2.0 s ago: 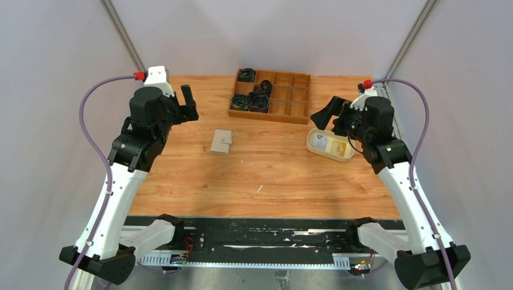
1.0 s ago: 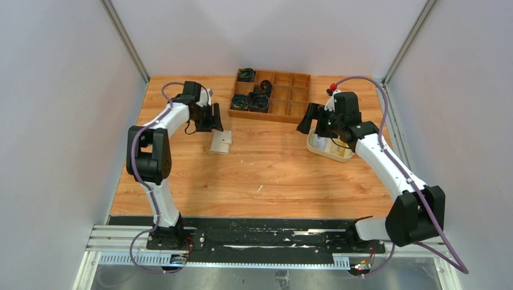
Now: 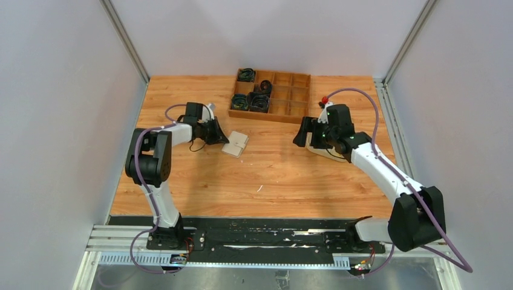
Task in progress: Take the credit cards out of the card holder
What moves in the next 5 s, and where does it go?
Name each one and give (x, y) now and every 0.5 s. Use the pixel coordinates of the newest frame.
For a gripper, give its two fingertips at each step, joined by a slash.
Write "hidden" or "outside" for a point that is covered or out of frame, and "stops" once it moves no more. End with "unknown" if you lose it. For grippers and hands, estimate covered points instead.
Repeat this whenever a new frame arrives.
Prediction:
beige card holder: (235, 144) (248, 152) (248, 153) (246, 153) (245, 154) (245, 154) (249, 152) (251, 155) (255, 156) stops
robot's left gripper: (229, 141)/(229, 141) (242, 149)/(242, 149) (240, 150)/(240, 150) (239, 151)/(239, 151) (239, 151)/(239, 151) (239, 151)/(239, 151) (240, 150)/(240, 150) (233, 147)/(248, 141) (242, 150)/(257, 149) (244, 156)/(259, 156) (244, 157)/(259, 158)
robot's right gripper: (293, 141)/(312, 142) (264, 147)/(282, 139) (252, 146)/(269, 137) (252, 146)/(267, 138) (244, 154)/(255, 146) (249, 151)/(249, 151) (261, 149)/(261, 149) (262, 154)/(262, 154) (260, 145)/(260, 145) stops

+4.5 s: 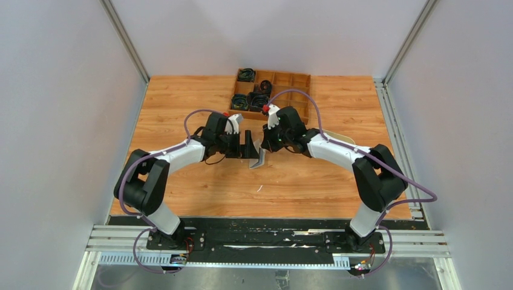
beige card holder: (256, 156) (257, 156) (258, 157) (262, 156) (271, 157) (276, 158) (275, 146) (272, 138) (273, 134) (269, 135) (266, 135)
robot's left gripper: (244, 156)/(259, 156) (244, 157)/(259, 158) (249, 159)/(264, 161) (250, 159)/(259, 160) (258, 162)/(258, 162) (261, 163)/(261, 163) (265, 149)/(265, 149) (266, 143)/(266, 143) (265, 142)/(265, 142) (263, 142)/(263, 142) (256, 140)/(256, 140)
robot's right gripper: (262, 145)/(262, 145) (263, 147)/(263, 147) (263, 146)/(263, 146) (267, 143)/(267, 143) (279, 146)/(280, 146) (275, 131)/(289, 125) (264, 137)/(273, 134) (266, 135)/(272, 134) (271, 131)/(271, 131) (273, 134)/(273, 134) (280, 132)/(280, 132)

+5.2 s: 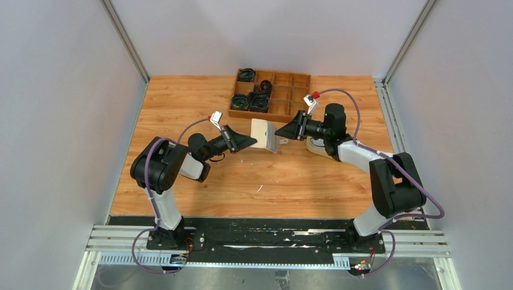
robot's right gripper: (274, 133)/(277, 133) (267, 131)/(268, 131) (264, 128)/(265, 129) (263, 129)/(264, 130) (261, 133)/(262, 134) stops

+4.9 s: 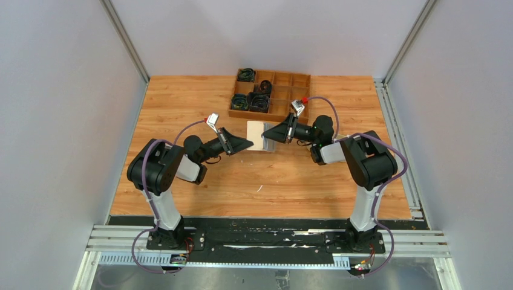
beige card holder: (261, 136) (259, 137) (260, 137) (262, 138) (264, 141) (265, 144) (264, 146) (261, 145) stops
robot's right gripper: (262, 134)/(262, 135) (260, 137)/(260, 138) (260, 137)/(260, 138) (260, 138)/(260, 138) (261, 142)/(261, 142) (265, 144)/(265, 144) (262, 146)/(262, 146) (260, 145)/(260, 145) (260, 145)/(260, 145) (265, 148)/(265, 148) (278, 149)/(278, 149)

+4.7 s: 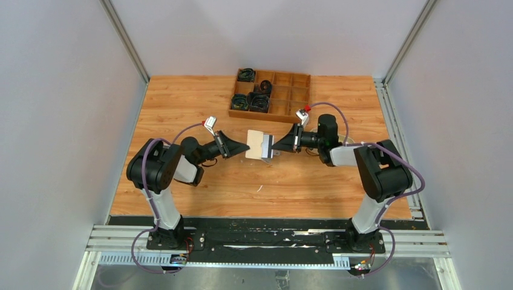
beige card holder: (259, 146) (257, 149) (258, 156) (260, 162) stops
grey credit card with black stripe: (266, 147) (292, 139) (312, 136) (319, 139) (320, 141) (319, 142) (319, 143) (319, 143) hidden hidden hidden
robot's left gripper: (249, 147)/(249, 147) (246, 147)/(246, 147) (246, 155)/(246, 155) (245, 160)/(245, 160) (245, 161)/(245, 161) (244, 160)/(244, 160) (241, 160)/(241, 160) (241, 166)/(243, 165) (242, 165)/(246, 163) (249, 166)/(249, 166) (248, 166)/(248, 166)
robot's right gripper: (272, 147)/(272, 147) (290, 143)/(290, 143) (318, 137)/(318, 137) (328, 138)/(328, 138) (325, 142)/(325, 142) (323, 143)/(323, 143) (322, 138)/(328, 144) (306, 129)/(316, 132) (285, 153)/(295, 155) (280, 153)/(290, 155) (263, 157)/(274, 156)

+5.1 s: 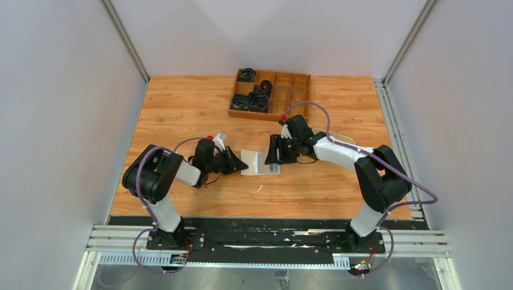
robot's right gripper: (265, 162)/(276, 162) (261, 164)/(272, 164) (258, 165)/(269, 166) (241, 164)/(252, 163) (240, 159)/(252, 158) (260, 160)/(274, 160) (258, 161)/(272, 161) (253, 162)/(267, 162) (229, 166)/(240, 165) (235, 166)/(246, 165) (249, 163)/(259, 163)

